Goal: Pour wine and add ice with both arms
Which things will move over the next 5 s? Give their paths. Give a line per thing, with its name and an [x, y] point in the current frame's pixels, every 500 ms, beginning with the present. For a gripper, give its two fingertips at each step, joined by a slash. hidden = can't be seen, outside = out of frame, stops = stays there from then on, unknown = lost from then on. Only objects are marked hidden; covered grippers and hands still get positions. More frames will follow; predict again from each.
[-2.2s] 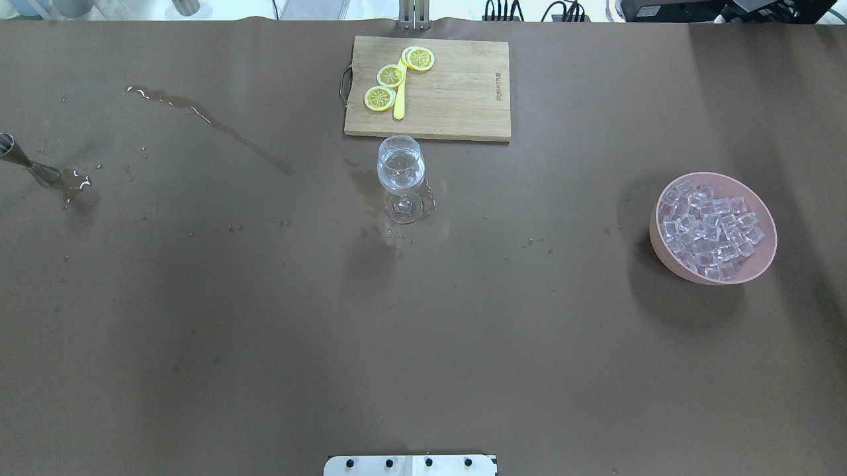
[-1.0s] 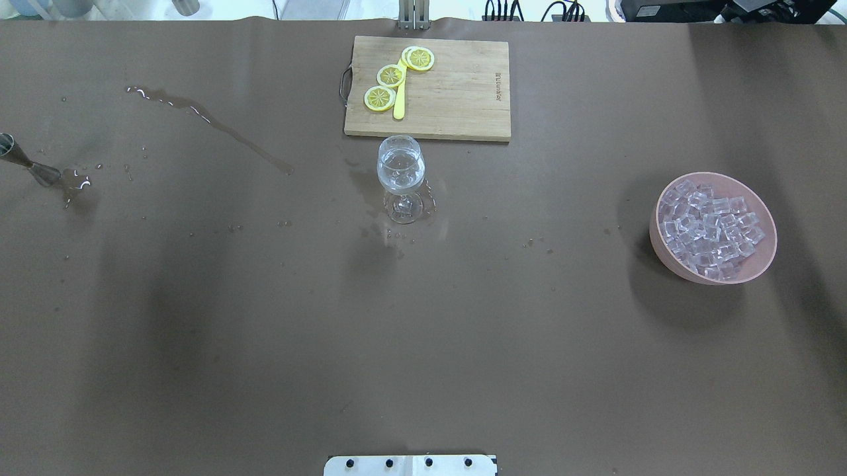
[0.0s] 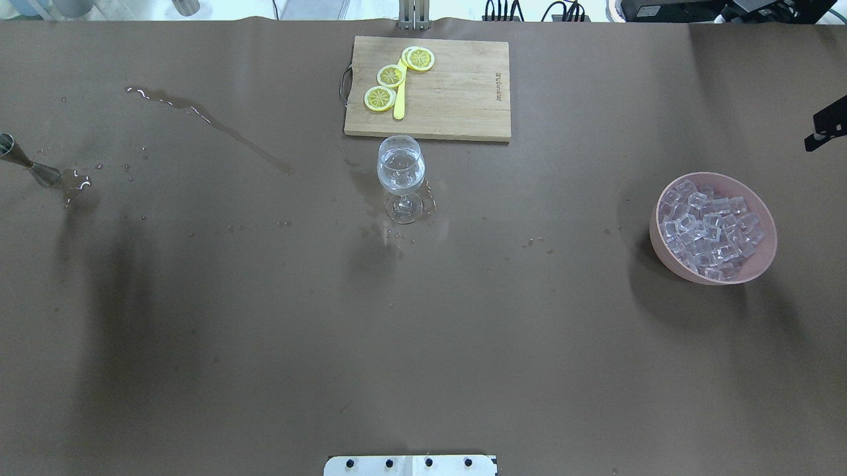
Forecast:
steel jigger: [28, 161] [28, 161] [28, 161] [28, 161] [28, 161] [28, 161] [27, 160] [27, 158] [28, 155] [43, 131] [53, 85]
robot's left gripper: outside outside/[23, 143] outside/[35, 158] outside/[42, 164] [1, 159]/[47, 164] [11, 156]/[51, 160] [22, 156]/[45, 158] [25, 159]/[37, 160] [31, 154]/[42, 155] [51, 131]/[61, 132] [69, 84]/[80, 85]
robot's right gripper: [810, 150]/outside [763, 168]/[820, 176] [724, 178]/[779, 185] [704, 174]/[758, 180] [710, 194]/[765, 200] [688, 209]/[741, 214] [678, 208]/[729, 213] [675, 208]/[722, 212] [675, 209]/[712, 212] [685, 211]/[696, 212] [689, 212]/[692, 212]

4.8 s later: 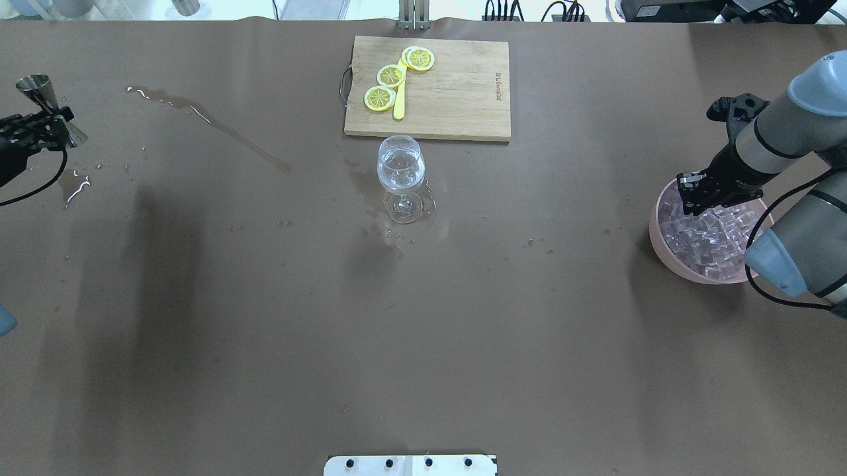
steel jigger: [52, 112] [55, 55] [87, 48] [215, 68] [287, 102] [309, 111] [320, 115] [333, 122] [350, 129] [352, 136] [352, 136]
robot's left gripper: [62, 109]/[72, 111] [68, 54]/[80, 55] [84, 45]/[99, 48] [213, 70]/[228, 75] [286, 103]/[300, 108] [298, 114]/[312, 119] [305, 112]/[318, 119] [323, 115]/[335, 122] [341, 122]/[352, 128] stops
robot's right gripper: [687, 212]/[694, 212] [685, 211]/[696, 212] [677, 210]/[712, 213] [675, 214]/[710, 219] [675, 217]/[703, 221] [679, 220]/[695, 222] [684, 220]/[686, 221] [684, 220]/[685, 220] [676, 222]/[711, 226] [676, 223]/[724, 229] [678, 225]/[722, 229]

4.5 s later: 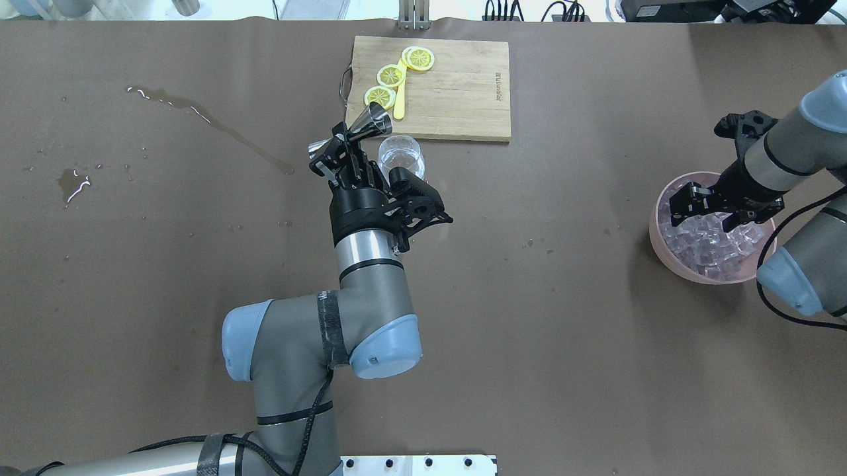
steel jigger: [352, 136] [352, 136] [352, 136] [352, 136] [351, 136] [335, 118] [298, 87] hidden [36, 49] [12, 67] [4, 71]
robot's left gripper: [341, 126]/[351, 133] [340, 126]/[349, 134] [340, 126]/[348, 133] [344, 126]/[351, 134] [342, 126]/[348, 134] [354, 113]/[362, 121] [307, 87]/[320, 95] [198, 71]/[212, 77] [56, 41]/[72, 45] [11, 63]/[25, 64] outside/[4, 56]
robot's right gripper: [676, 223]/[724, 229] [678, 225]/[722, 229] [684, 228]/[707, 230] [683, 227]/[705, 229] [694, 219]/[700, 219] [694, 220]/[704, 221] [684, 220]/[721, 225] [681, 221]/[722, 226] [683, 223]/[721, 227] [686, 224]/[714, 227] [693, 225]/[703, 226]

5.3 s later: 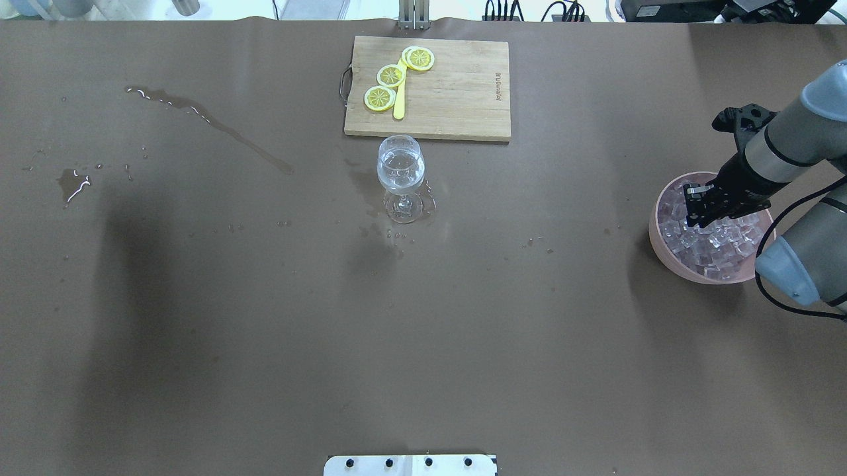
clear ice cube: [696, 225] [696, 225] [696, 225] [696, 226] [695, 227] [693, 229] [696, 219] [691, 193] [630, 172] [568, 147] [502, 114]
robot's left gripper: outside [24, 113]/[37, 114] [61, 143]/[73, 144] [70, 154]/[81, 155] [75, 157]/[88, 158] [68, 162]/[102, 167] [49, 169]/[95, 176] [1, 184]/[52, 190] outside outside outside
robot's right gripper: [690, 224]/[700, 225] [689, 223]/[699, 224] [684, 223]/[712, 225] [682, 224]/[714, 227] [683, 226]/[709, 229] [687, 227]/[700, 228] [691, 217]/[703, 218] [682, 191]/[696, 193] [625, 169]/[639, 172] [562, 151]/[576, 155] [498, 118]/[512, 122]

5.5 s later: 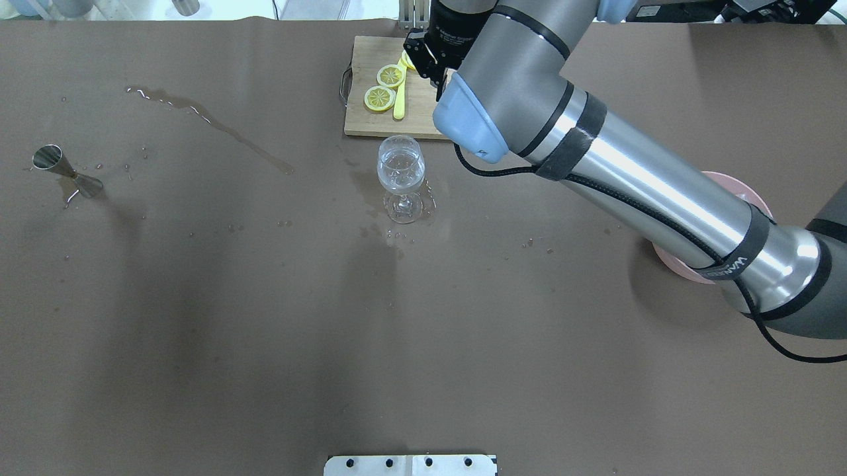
clear ice cube: [438, 87] [400, 101] [393, 116] [389, 136] [392, 142] [396, 151] [400, 163] stops
robot's right gripper: [446, 101]/[460, 105] [402, 112]/[415, 117] [393, 119]/[406, 124] [390, 140]/[404, 146] [394, 148]/[407, 152] [385, 145]/[411, 155] [388, 102]/[441, 122] [494, 45]/[552, 55] [638, 31]/[695, 32] [755, 55]/[810, 53] [832, 109]/outside

